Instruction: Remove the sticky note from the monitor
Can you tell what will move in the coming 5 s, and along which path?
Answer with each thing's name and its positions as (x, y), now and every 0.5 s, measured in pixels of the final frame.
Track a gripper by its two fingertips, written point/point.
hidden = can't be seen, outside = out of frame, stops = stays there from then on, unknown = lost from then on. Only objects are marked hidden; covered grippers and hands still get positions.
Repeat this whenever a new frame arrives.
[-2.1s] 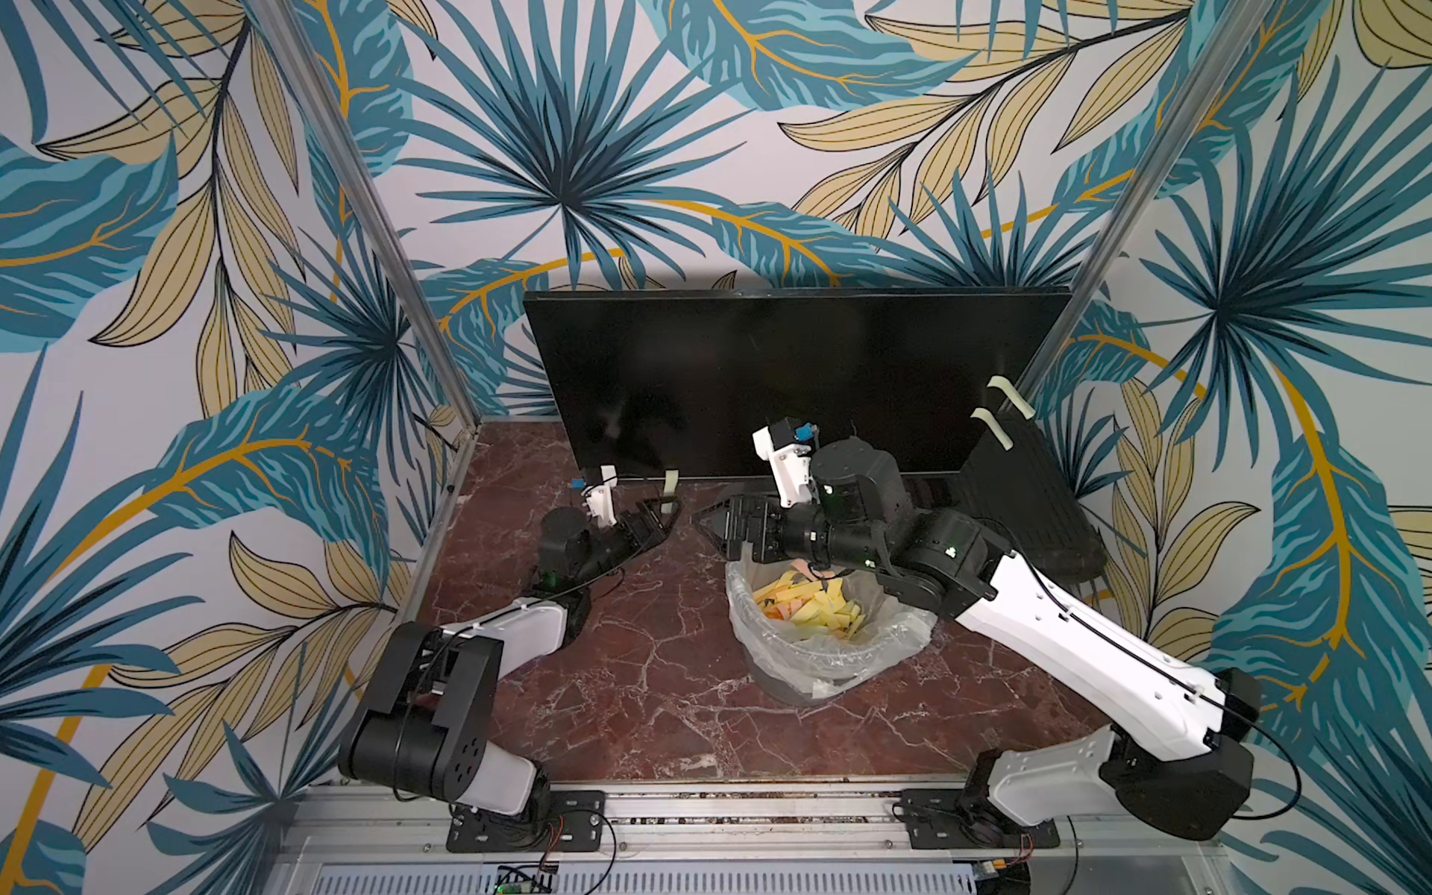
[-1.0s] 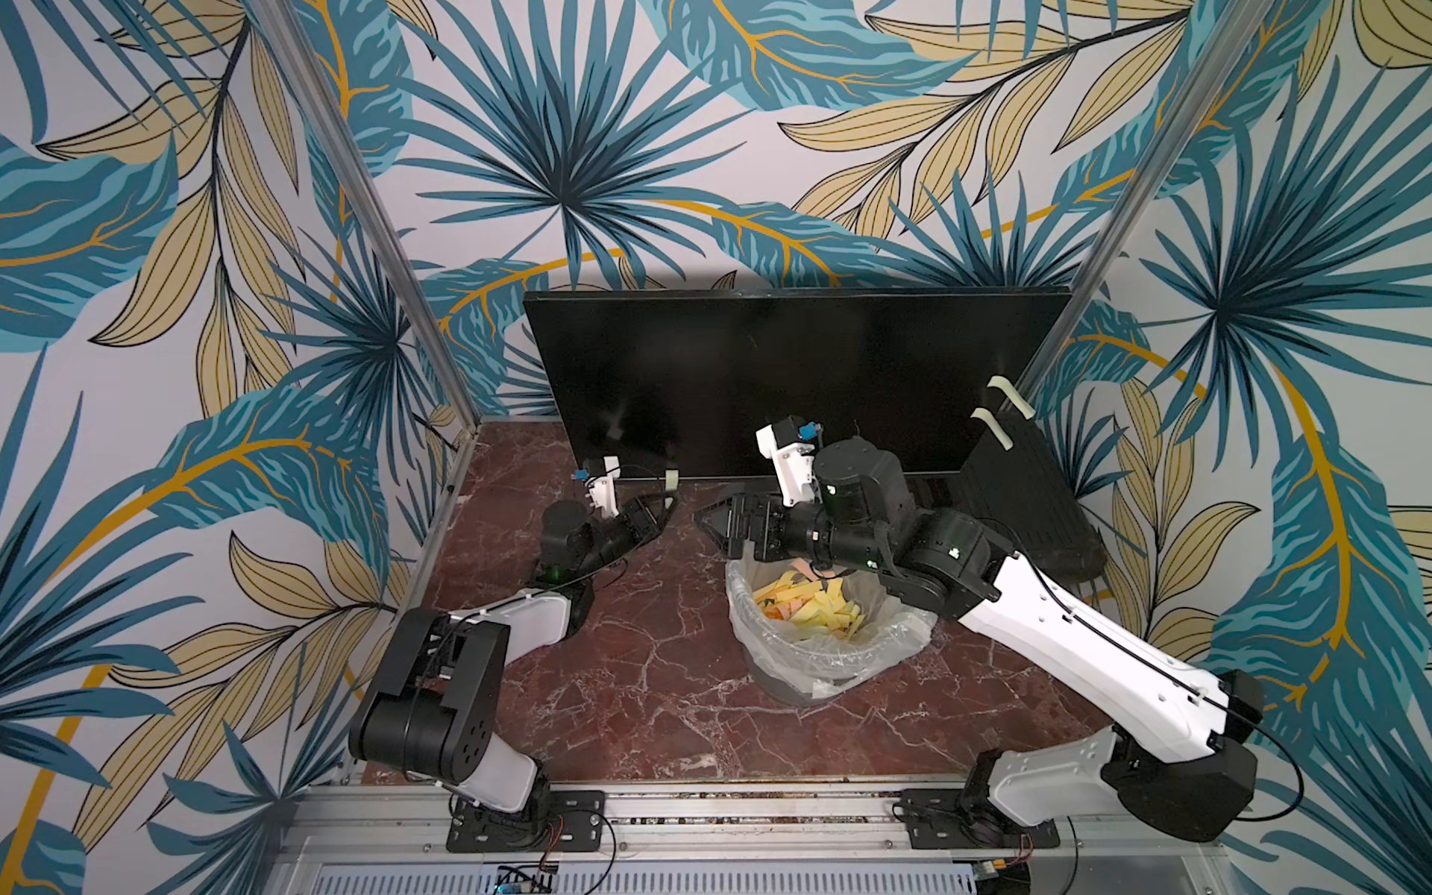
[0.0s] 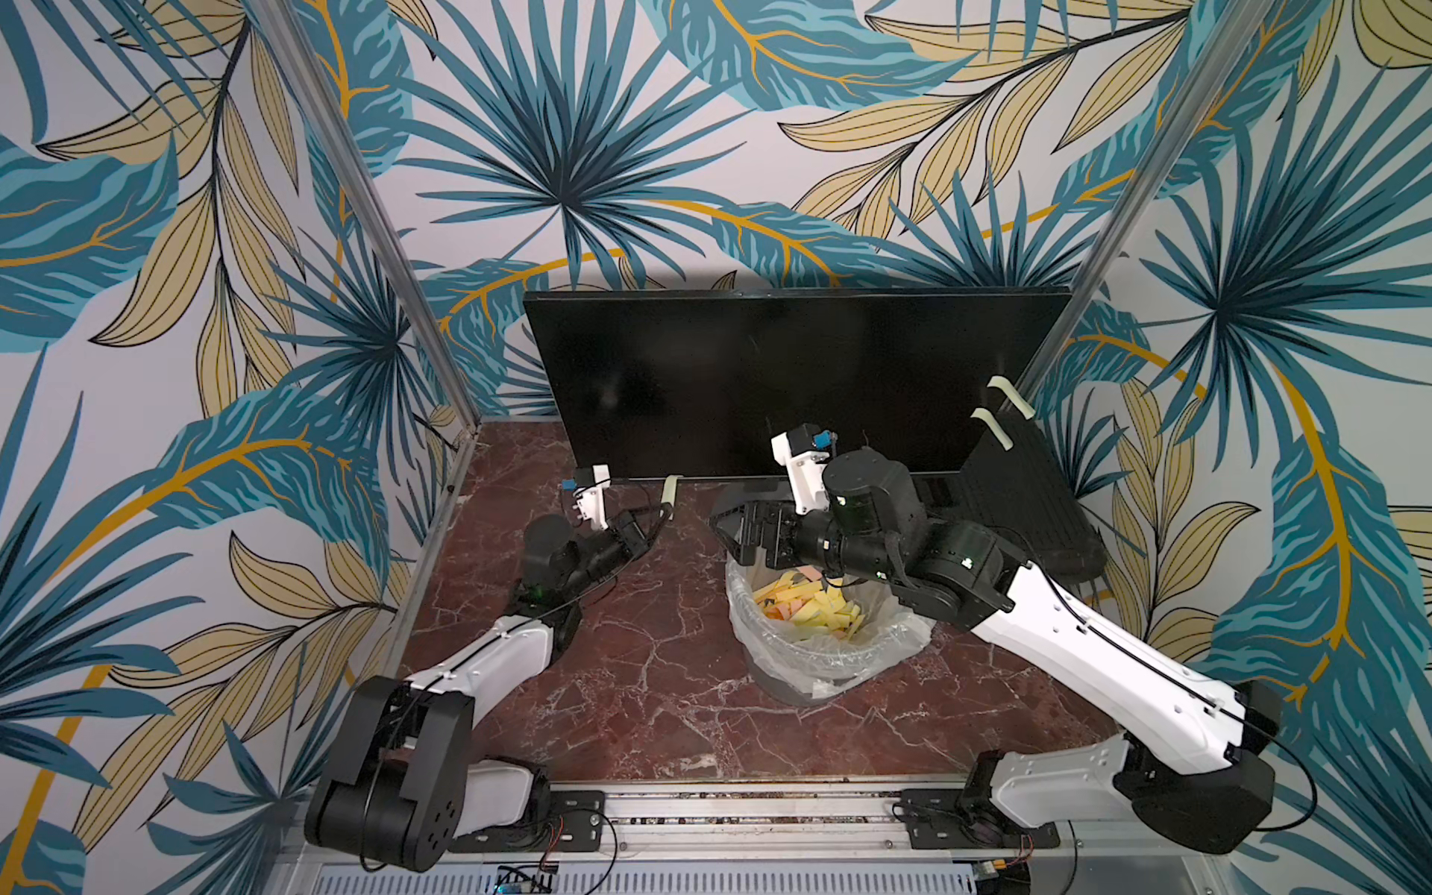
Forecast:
short pale green sticky note: (669, 490) (676, 515) (754, 492) (844, 528) (832, 588) (839, 609) (803, 609) (730, 605) (702, 606) stops
bin with clear plastic liner: (830, 595) (830, 595) (830, 595) (832, 595) (832, 595) (828, 593) (792, 593) (715, 593) (680, 591) stops
robot's left gripper: (669, 508)/(670, 507) (676, 531)/(677, 531) (746, 514)/(748, 515) (831, 544)/(834, 546) (808, 557)/(831, 573) (790, 534)/(848, 576) (770, 507)/(833, 546) (760, 502)/(825, 538) (751, 498)/(818, 533) (768, 485)/(835, 520) (822, 480)/(886, 518)
robot's right gripper: (710, 522)/(760, 519) (725, 526)/(778, 521) (787, 504)/(840, 503) (879, 518)/(933, 533) (874, 545)/(923, 568) (852, 551)/(895, 573) (818, 550)/(856, 573) (740, 555)/(781, 574) (706, 545)/(751, 561) (846, 486)/(889, 509) (982, 472)/(1022, 514)

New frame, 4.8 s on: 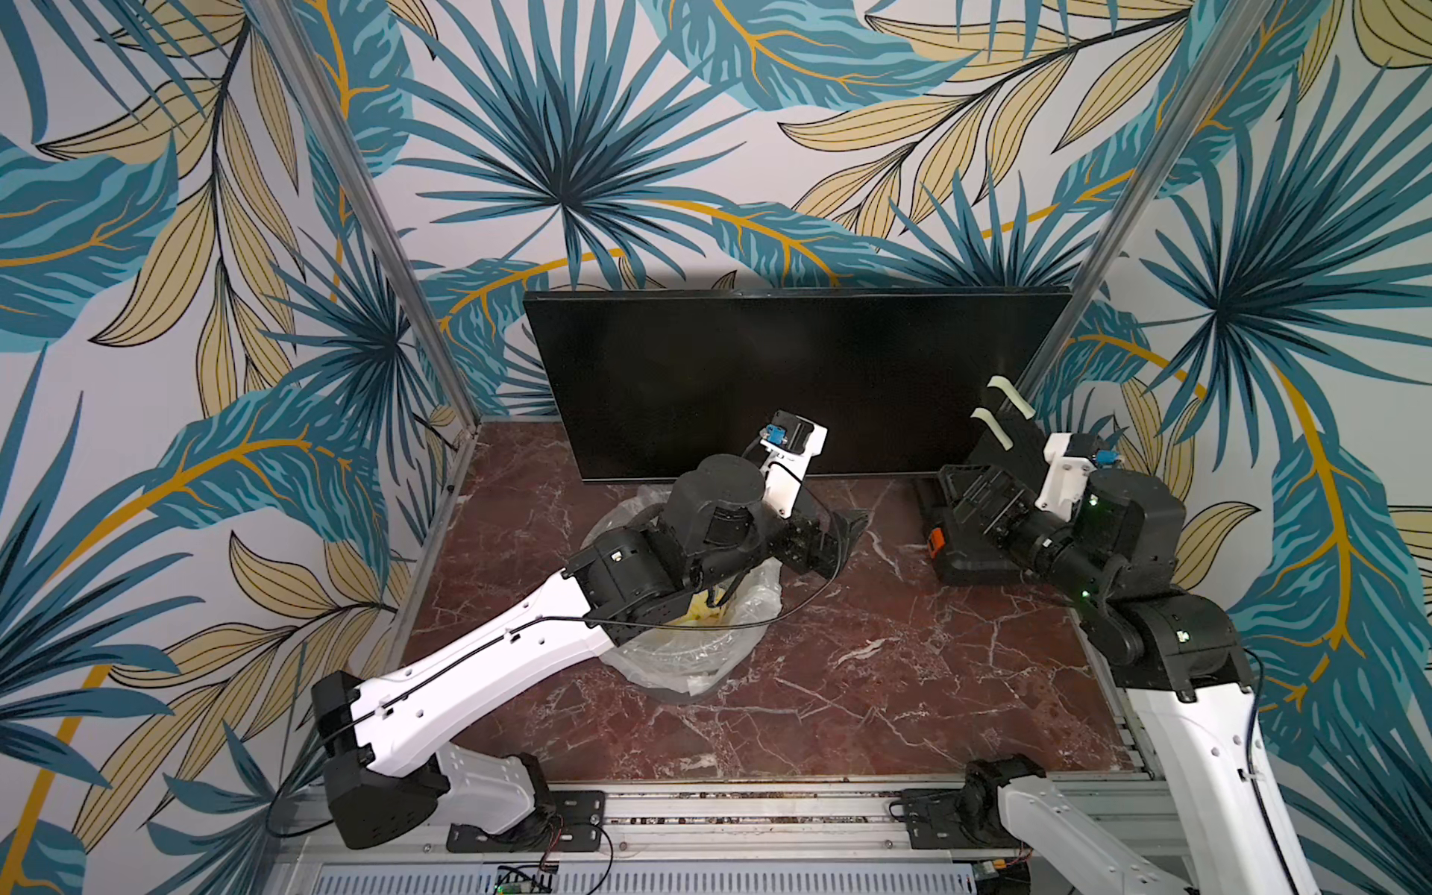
robot's left gripper: (805, 479)/(871, 516) (841, 484)/(904, 523) (866, 465)/(922, 499) (875, 468)/(927, 501) (879, 477)/(929, 508) (879, 481)/(929, 509) (879, 486)/(929, 513) (879, 486)/(929, 513) (878, 485)/(929, 512) (868, 482)/(919, 508) (863, 477)/(914, 503)
robot's right gripper: (943, 471)/(985, 505) (1000, 489)/(1037, 531) (981, 511)/(1026, 531) (986, 496)/(1029, 511) (991, 474)/(1031, 489) (997, 449)/(1034, 463) (1001, 441)/(1023, 450) (1006, 443)/(1007, 444) (1013, 449)/(1014, 450) (990, 464)/(1021, 477) (987, 444)/(1019, 458)

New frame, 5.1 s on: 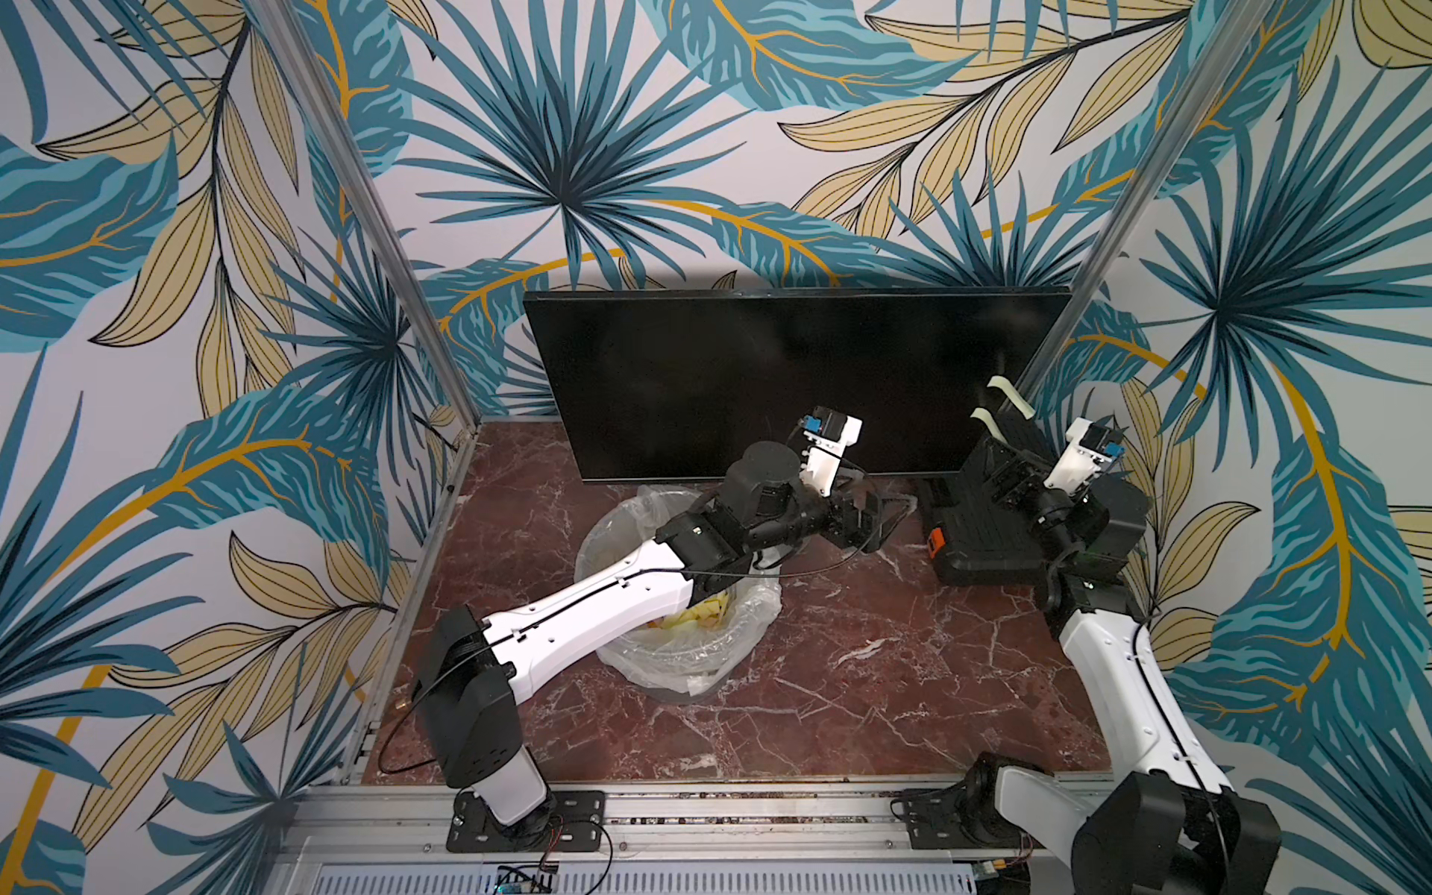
curled pale green sticky note: (989, 425) (994, 422) (992, 430) (949, 455) (861, 482) (758, 508) (716, 547) (691, 583) stops
robot's left gripper: (862, 477)/(914, 503) (861, 476)/(913, 502) (861, 476)/(913, 501) (838, 479)/(892, 504) (762, 469)/(823, 489) (634, 475)/(698, 474) (600, 485)/(662, 474) (629, 486)/(688, 479) (701, 475)/(753, 477) (792, 467)/(844, 478) (827, 455)/(879, 470)
robot's right gripper: (988, 440)/(1020, 453) (999, 438)/(1004, 439) (1009, 439)/(1010, 440) (967, 473)/(968, 473) (881, 499)/(882, 499) (774, 519)/(775, 519) (698, 555)/(708, 547) (695, 545)/(731, 517) (816, 484)/(866, 470) (934, 458)/(989, 467) (996, 450)/(1049, 471)

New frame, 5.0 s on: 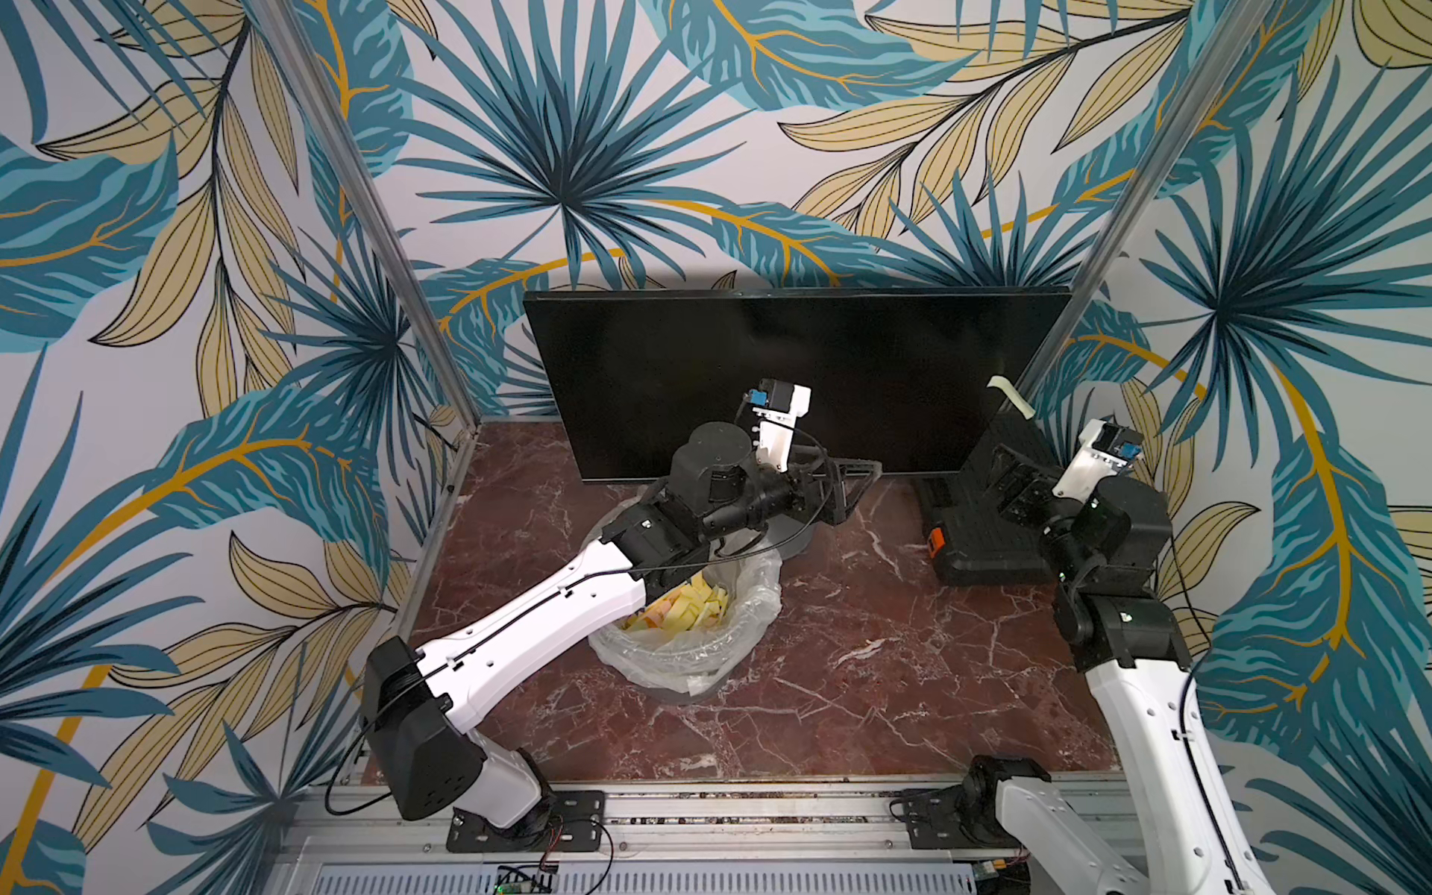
curled pale green sticky note: (1011, 394) (1011, 394) (1010, 392) (1011, 390) (995, 416) (899, 443) (778, 483) (694, 545) (656, 600) stops
robot's left gripper: (828, 454)/(880, 470) (836, 454)/(887, 471) (837, 455)/(887, 471) (837, 455)/(888, 470) (831, 458)/(882, 472) (773, 453)/(828, 468) (674, 451)/(734, 457) (606, 453)/(669, 449) (547, 471)/(616, 457) (441, 467)/(518, 435) (413, 520)/(474, 475)
robot's right gripper: (997, 449)/(1050, 470) (1000, 417)/(1047, 435) (1004, 401)/(1037, 412) (1017, 404)/(1019, 404) (1004, 433)/(1005, 433) (911, 459)/(912, 459) (795, 495)/(796, 494) (684, 555)/(685, 554) (642, 568)/(675, 536) (707, 517)/(761, 480) (970, 455)/(1042, 467)

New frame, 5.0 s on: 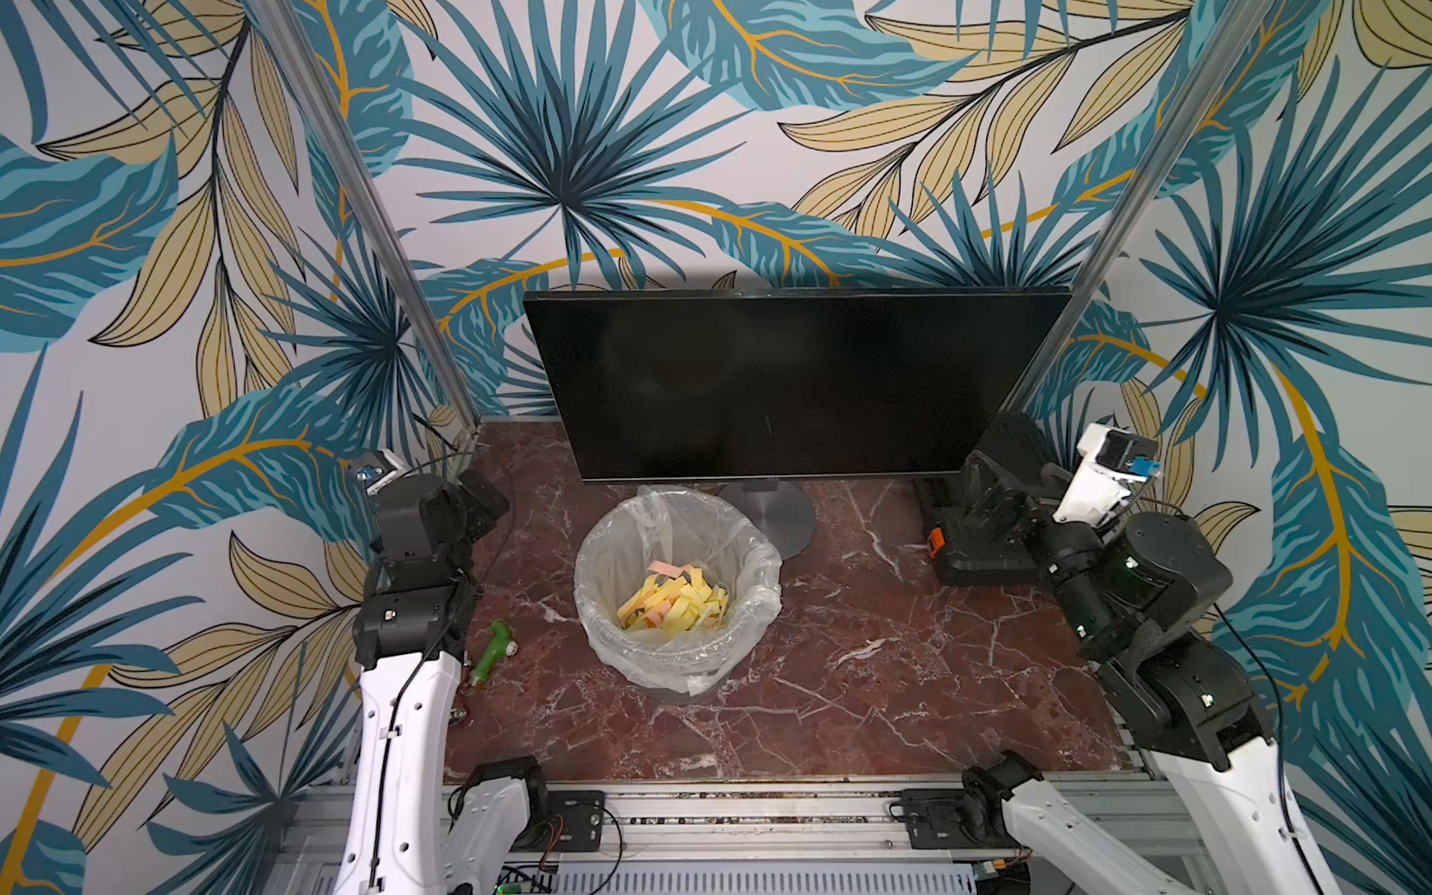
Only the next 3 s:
robot's left gripper: (413, 520)/(474, 475) (422, 533)/(483, 493) (455, 538)/(513, 509) (486, 534)/(543, 520) (525, 530)/(580, 529) (550, 530)/(603, 536) (562, 531)/(615, 543)
robot's right gripper: (970, 455)/(1042, 467) (1077, 485)/(1129, 538) (1083, 509)/(1125, 565) (1020, 518)/(1072, 557) (971, 520)/(1026, 543) (921, 526)/(976, 535) (898, 530)/(952, 532)

